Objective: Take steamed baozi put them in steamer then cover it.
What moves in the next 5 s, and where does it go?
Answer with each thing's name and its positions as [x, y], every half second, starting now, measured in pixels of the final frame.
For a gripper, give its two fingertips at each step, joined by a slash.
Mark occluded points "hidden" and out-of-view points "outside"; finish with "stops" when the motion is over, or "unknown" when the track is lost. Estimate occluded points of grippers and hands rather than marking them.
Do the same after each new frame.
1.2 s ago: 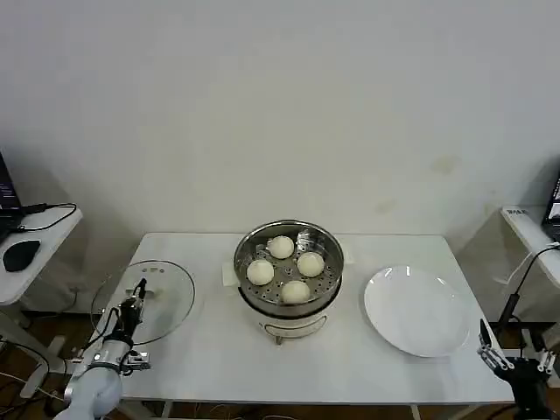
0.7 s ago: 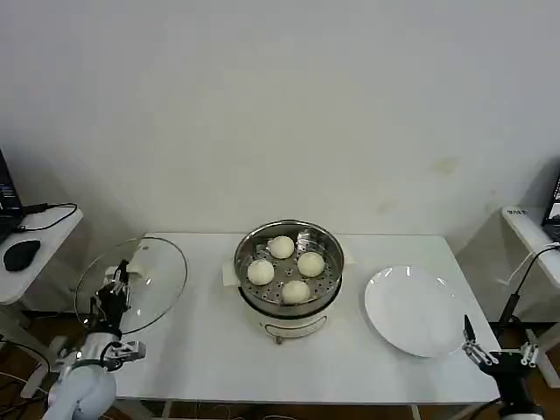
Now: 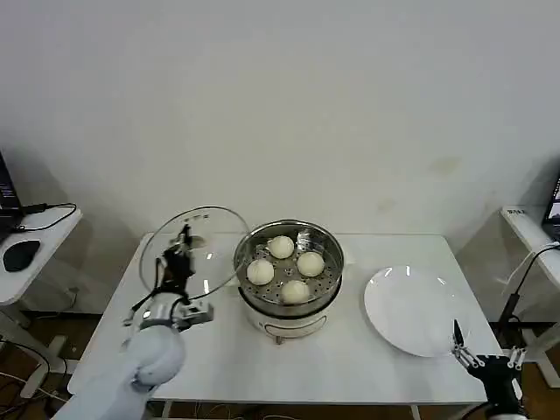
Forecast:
glass steamer lid: [195, 252] [241, 244] [268, 243] [283, 249] [288, 255] [288, 256] stops
robot's left gripper: [192, 228]/[192, 228] [248, 217]/[248, 217] [276, 219]/[276, 219] [294, 226]/[294, 226] [297, 233]/[297, 233] [298, 234]/[298, 234] [299, 236]/[299, 236] [299, 226]/[299, 248] [299, 225]/[299, 247] [296, 223]/[296, 245] [294, 220]/[295, 243]
robot's right gripper: [461, 315]/[500, 317] [452, 320]/[491, 321] [447, 321]/[485, 322] [445, 322]/[483, 323] [442, 322]/[480, 322] [439, 322]/[477, 322] [438, 322]/[475, 322] [437, 322]/[474, 322] [435, 322]/[472, 322] [433, 322]/[470, 322] [431, 323]/[467, 323]

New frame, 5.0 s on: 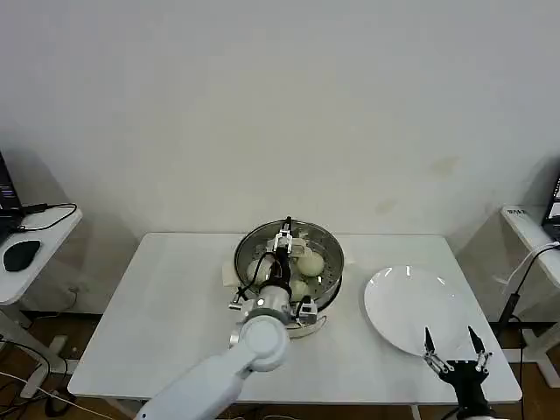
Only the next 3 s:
robot's left gripper: [294, 220]/[295, 243] [295, 221]/[296, 243] [289, 223]/[291, 246] [284, 231]/[290, 256] [210, 242]/[241, 261] [113, 307]/[152, 308] [91, 355]/[131, 351]
robot's right gripper: [431, 323]/[467, 323] [430, 324]/[467, 323] [429, 324]/[465, 324] [428, 326]/[464, 325] [418, 324]/[454, 321] [409, 324]/[444, 320] [396, 329]/[431, 323]

